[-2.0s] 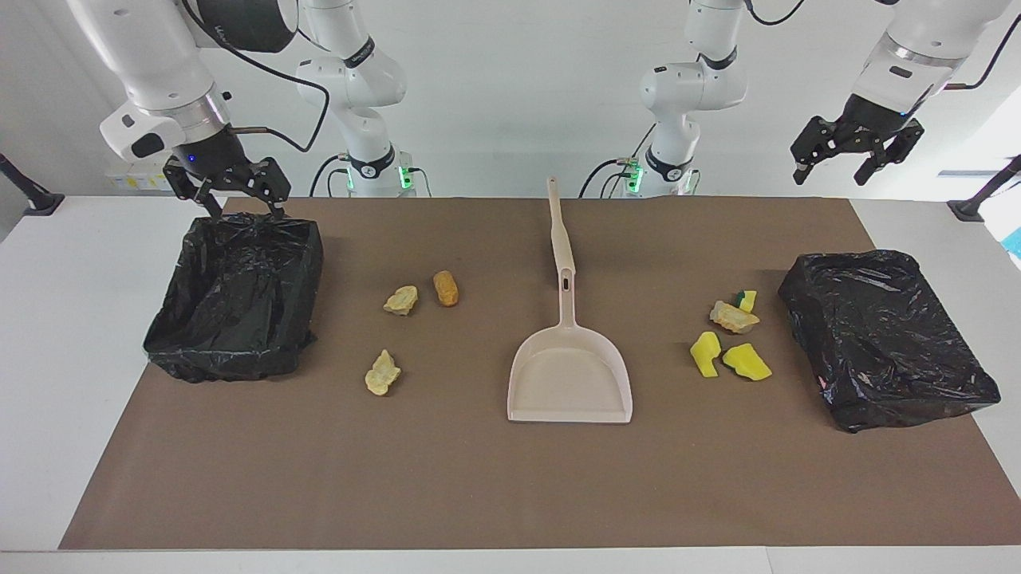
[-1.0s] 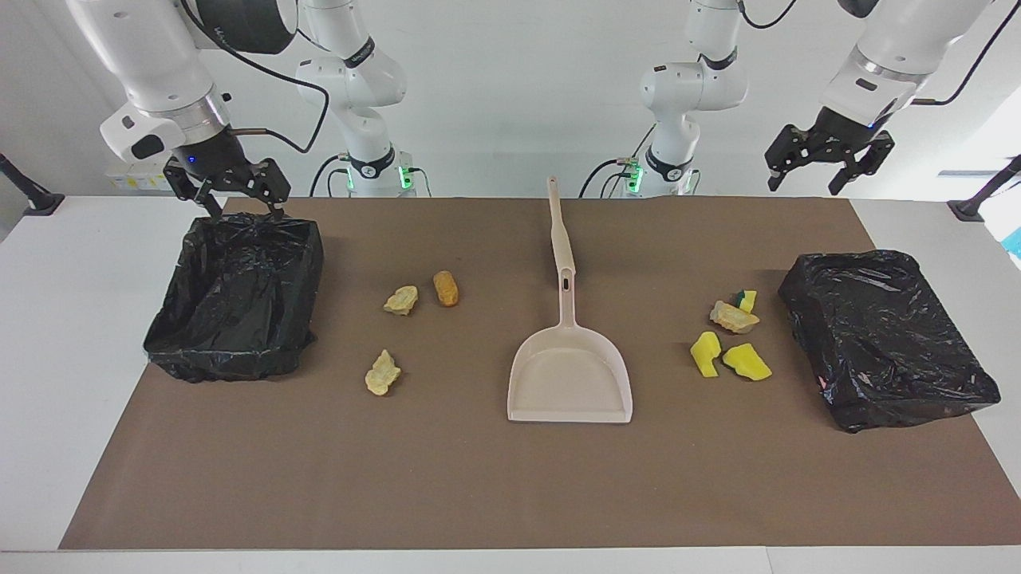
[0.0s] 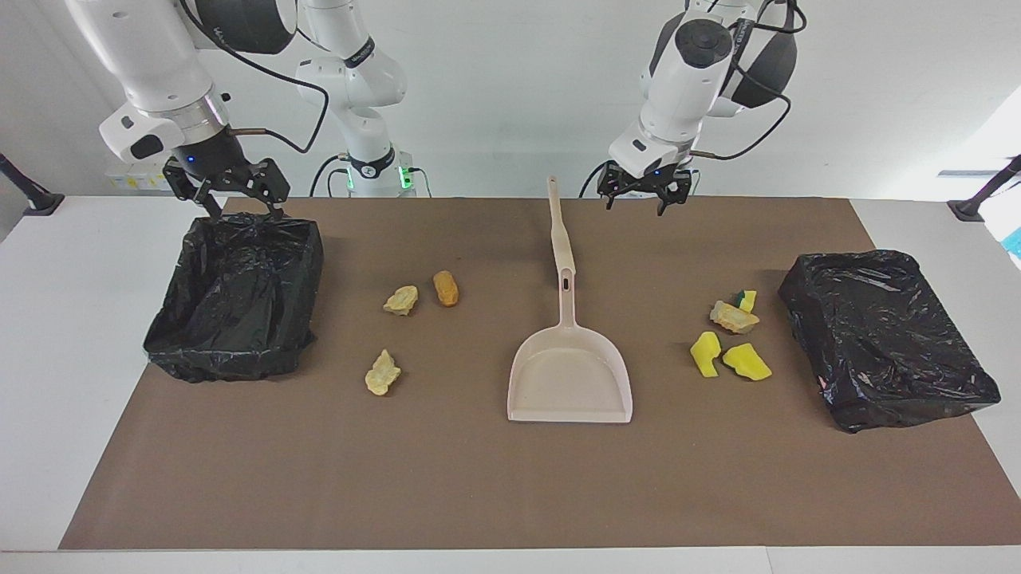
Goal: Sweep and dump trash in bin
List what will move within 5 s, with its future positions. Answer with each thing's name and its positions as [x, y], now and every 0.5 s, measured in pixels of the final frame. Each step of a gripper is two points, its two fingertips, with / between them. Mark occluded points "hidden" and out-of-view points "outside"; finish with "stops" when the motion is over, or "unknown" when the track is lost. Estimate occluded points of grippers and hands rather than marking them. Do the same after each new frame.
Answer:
beige hand brush: [560, 234] [560, 234] [560, 234] [560, 234] [560, 235] [569, 237] [647, 233] [742, 254] [766, 268] [752, 274] [736, 267]
small yellow-green sponge piece: [747, 300] [747, 300] [747, 300] [747, 300] [747, 300] [747, 300] [747, 300] [747, 300] [746, 300] [744, 303] [725, 301]
tan rough chunk: [734, 317] [734, 317] [734, 317] [734, 317] [734, 317] [734, 317] [734, 317] [734, 317] [734, 317] [732, 319] [712, 320]
robot's left gripper: [612, 207]/[659, 212] [567, 210]/[608, 215] [542, 208]/[580, 210] [540, 208]/[576, 210] [548, 211]/[563, 212] [562, 211]/[573, 211] [635, 191]/[647, 189] [733, 216]/[745, 214] [748, 237]/[760, 234] [736, 243]/[747, 241] [721, 234]/[733, 232]
robot's right gripper: [219, 216]/[277, 218] [220, 216]/[277, 217] [220, 216]/[277, 217] [220, 216]/[277, 217] [220, 216]/[277, 217] [220, 216]/[277, 217] [283, 236]/[339, 234] [425, 270]/[476, 273] [515, 284]/[562, 288] [539, 305]/[583, 308] [545, 305]/[584, 308]

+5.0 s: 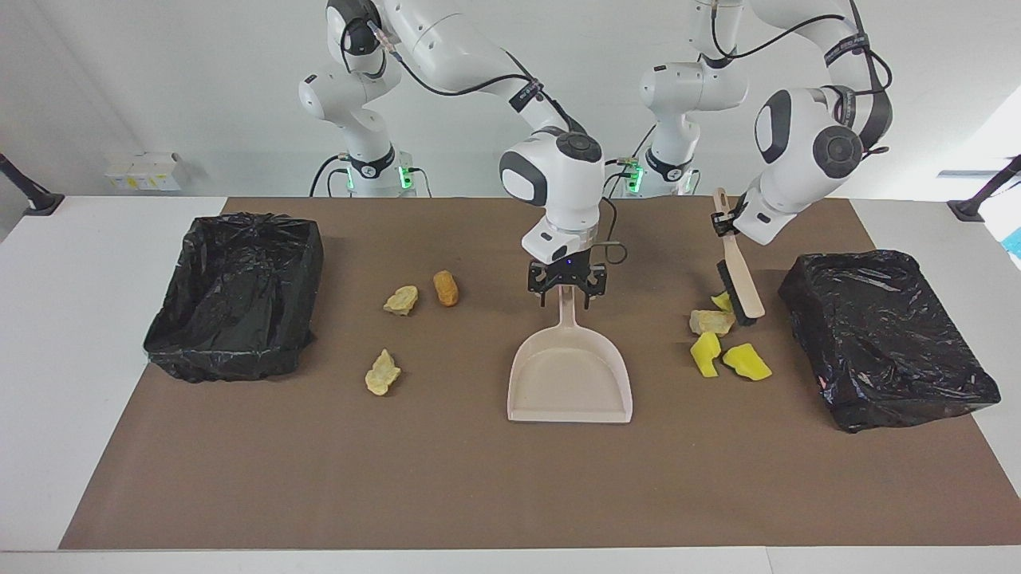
beige dustpan: [570, 365] [565, 367] [557, 359] [548, 351] [540, 343] [535, 333] [548, 331] [554, 330] [568, 329] stops
beige hand brush: [735, 266] [772, 274] [744, 276] [713, 278] [683, 281] [680, 277] [768, 301] [745, 323] [676, 312] [673, 281] [676, 249]
small yellow-green sponge piece: [724, 301] [727, 294] [705, 289] [682, 284] [658, 279] [645, 284] stops
tan rough chunk: [712, 320] [712, 320] [696, 323] [680, 326] [664, 328] [653, 330] [654, 330] [652, 329] [630, 321] [612, 313] [595, 305]
bent yellow sponge piece: [705, 352] [705, 352] [705, 352] [705, 352] [705, 352] [705, 352] [705, 352] [699, 351] [639, 342] [614, 336] [593, 331]
wide yellow sponge piece: [747, 362] [747, 362] [745, 359] [742, 357] [740, 354] [740, 354] [740, 354] [729, 354] [659, 341] [636, 333] [619, 326]
robot's left gripper: [722, 233]/[733, 232] [751, 237]/[763, 235] [765, 257]/[777, 255] [734, 263]/[745, 262] [672, 250]/[683, 250] [671, 239]/[682, 239] [752, 267]/[763, 265] [729, 291]/[741, 290] [662, 277]/[673, 278] [616, 262]/[627, 262] [668, 221]/[678, 218]
robot's right gripper: [545, 305]/[584, 307] [557, 305]/[573, 306] [532, 302]/[546, 300] [485, 303]/[498, 296] [477, 312]/[484, 300] [474, 318]/[477, 305] [486, 324]/[488, 311] [490, 325]/[491, 312] [504, 330]/[504, 318] stops

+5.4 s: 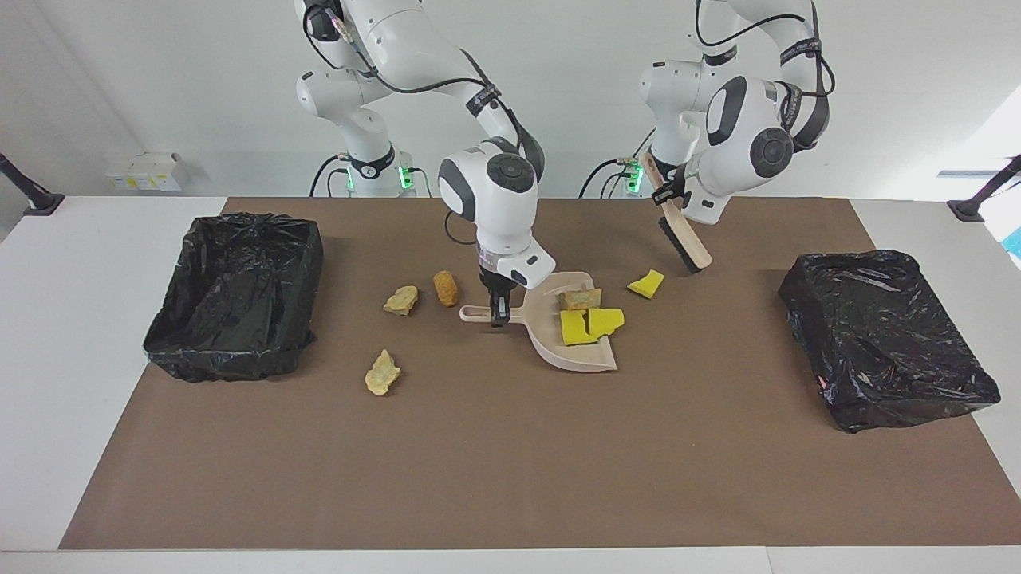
beige dustpan: [563, 319] [550, 298] [559, 297] [567, 304] [565, 313] [554, 313] [540, 307] [553, 302] [561, 312] [559, 317] [571, 322]
beige hand brush: [678, 223] [659, 243] [632, 260] [616, 261] [633, 264] [661, 270] [668, 275] [616, 264] [607, 254] [606, 249] [603, 241]
small yellow-green sponge piece: [646, 284] [643, 285] [616, 292] [596, 289] [608, 303] [610, 310] [601, 311] [592, 303] [590, 303] [590, 303] [604, 303]
tan rough chunk: [581, 298] [569, 280] [582, 279] [567, 283] [561, 290] [550, 291] [536, 284] [548, 279] [556, 288] [555, 293] [568, 300]
bent yellow sponge piece: [576, 327] [563, 308] [566, 308] [560, 318] [555, 327] [544, 327] [530, 320] [543, 314] [550, 323] [547, 329] [559, 336]
wide yellow sponge piece: [605, 320] [592, 304] [591, 302] [576, 306] [571, 313] [562, 313] [547, 306] [559, 301] [563, 310] [562, 316] [577, 320]
robot's left gripper: [656, 197]/[665, 192] [636, 217]/[645, 212] [609, 233]/[619, 231] [599, 230]/[610, 230] [625, 227]/[636, 228] [641, 231]/[653, 231] [656, 243]/[666, 242] [609, 227]/[619, 228] [602, 220]/[613, 221] [605, 215]/[615, 217] [603, 202]/[614, 204]
robot's right gripper: [497, 326]/[495, 314] [488, 299]/[487, 287] [497, 298]/[497, 286] [506, 305]/[506, 294] [500, 312]/[501, 301] [492, 317]/[493, 306] [475, 301]/[475, 289] [491, 296]/[491, 285] [498, 305]/[499, 294] [494, 309]/[495, 298] [505, 320]/[505, 309]

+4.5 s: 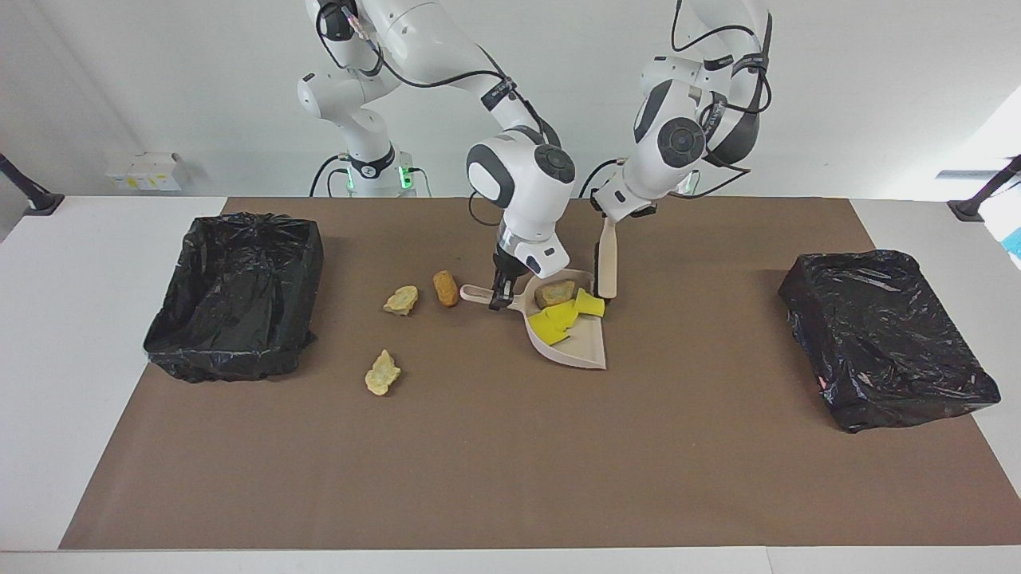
beige dustpan: [558, 317] [571, 322] [565, 323] [524, 321] [428, 320] [317, 314] [222, 284] [210, 276] [194, 262] [169, 241] [174, 238]
beige hand brush: [606, 249] [603, 241] [609, 227] [608, 224] [583, 230] [542, 233] [528, 238] stops
small yellow-green sponge piece: [590, 303] [604, 303] [599, 304] [561, 300] [472, 296] [368, 290] [274, 262] [269, 268] [277, 271] [286, 273] [286, 274]
tan rough chunk: [555, 293] [567, 299] [561, 301] [521, 298] [429, 295] [326, 287] [231, 258] [226, 254] [244, 257] [264, 265] [263, 268]
bent yellow sponge piece: [547, 328] [559, 336] [553, 338] [511, 337] [415, 338] [304, 333] [207, 303] [196, 294] [204, 293] [219, 308] [219, 319]
wide yellow sponge piece: [562, 316] [577, 320] [570, 321] [531, 319] [439, 319] [331, 312] [236, 284] [228, 282] [243, 285] [262, 292] [262, 293]
robot's left gripper: [605, 215]/[616, 217] [603, 202]/[614, 204] [613, 182]/[624, 184] [613, 181]/[625, 183] [574, 193]/[586, 194] [531, 201]/[542, 200] [518, 206]/[529, 206] [521, 216]/[532, 215] [513, 217]/[544, 215] [555, 246]/[593, 237] [649, 282]/[687, 272]
robot's right gripper: [494, 309]/[495, 298] [505, 320]/[505, 309] [503, 321]/[504, 310] [456, 317]/[457, 305] [350, 319]/[353, 305] [229, 315]/[235, 301] [129, 283]/[136, 269] [91, 254]/[98, 240] [114, 234]/[122, 220] [75, 197]/[84, 183] [62, 190]/[71, 175]

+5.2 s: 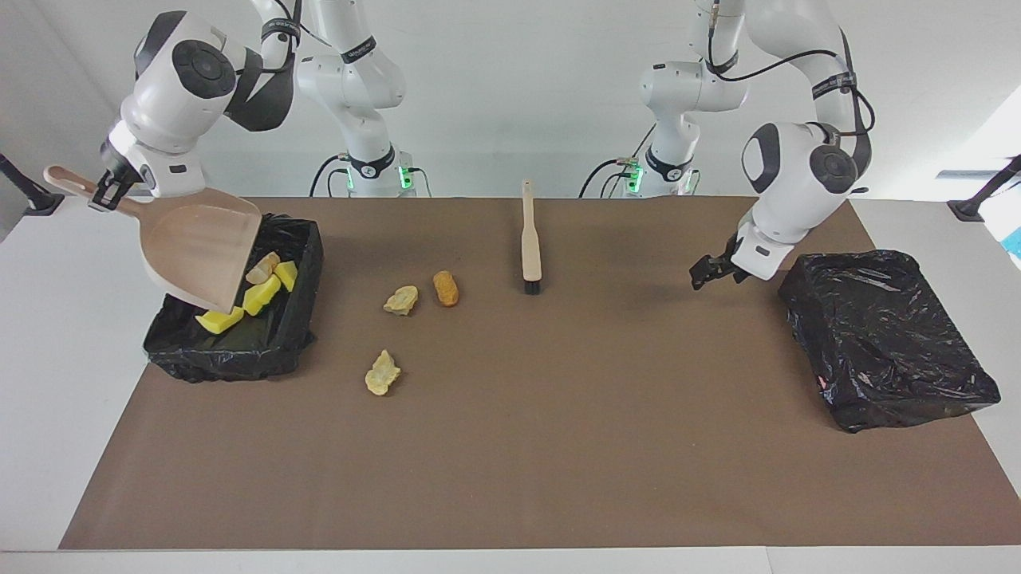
beige dustpan: [190, 242] [278, 270] [342, 313] [410, 353] [474, 366] [523, 381] [530, 397] stops
robot's left gripper: [698, 287]/[736, 281] [763, 263]/[809, 262] [802, 202]/[855, 200] [803, 168]/[860, 168] [793, 180]/[848, 179] [792, 183]/[848, 181] [774, 234]/[831, 233] [675, 290]/[732, 295] [606, 337]/[658, 342] [529, 334]/[577, 342] [506, 313]/[550, 322]
robot's right gripper: [95, 206]/[103, 192] [190, 239]/[200, 227] [275, 265]/[290, 256] [367, 290]/[383, 285] [462, 292]/[478, 292] [520, 321]/[535, 321] [511, 318]/[553, 319] [507, 265]/[553, 263] [510, 221]/[550, 221] [507, 204]/[540, 206] [516, 213]/[540, 215]

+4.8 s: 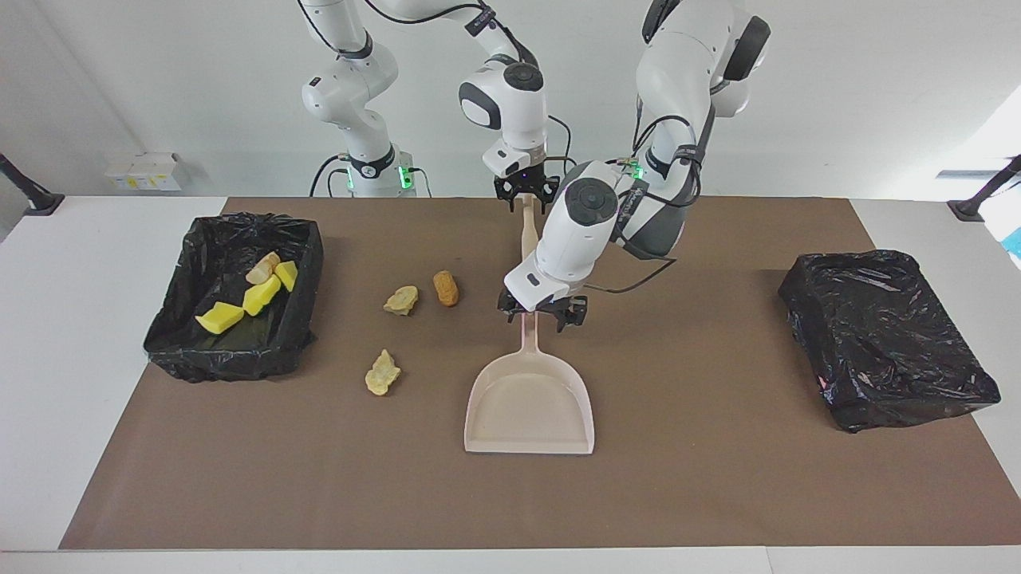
beige dustpan: [530, 397] [530, 397] [529, 397] [537, 390] [602, 365] [640, 319] [614, 315] [591, 303] [579, 301] [567, 304] [565, 305]
beige hand brush: [530, 244] [526, 243] [500, 241] [421, 271] [353, 311] [356, 362] [396, 357] [472, 318] [465, 291] [391, 286] [382, 278]
pale yellow crumpled scrap: [381, 373] [381, 373] [381, 373] [381, 373] [381, 373] [383, 373] [408, 354] [485, 314] [513, 302] stops
robot's left gripper: [513, 320]/[558, 328] [503, 310]/[546, 319] [516, 312]/[538, 316] [547, 306]/[562, 311] [653, 297]/[667, 308] [730, 277]/[736, 292] [689, 280]/[695, 293] [663, 267]/[667, 280] [654, 264]/[659, 277] [636, 265]/[642, 277] [635, 265]/[641, 277]
robot's right gripper: [514, 210]/[543, 212] [521, 215]/[535, 216] [508, 211]/[518, 213] [431, 227]/[442, 231] [353, 267]/[365, 269] [333, 322]/[346, 319] [357, 327]/[368, 322] [447, 294]/[457, 286] [453, 256]/[463, 250] [382, 246]/[394, 245] [379, 233]/[390, 234]

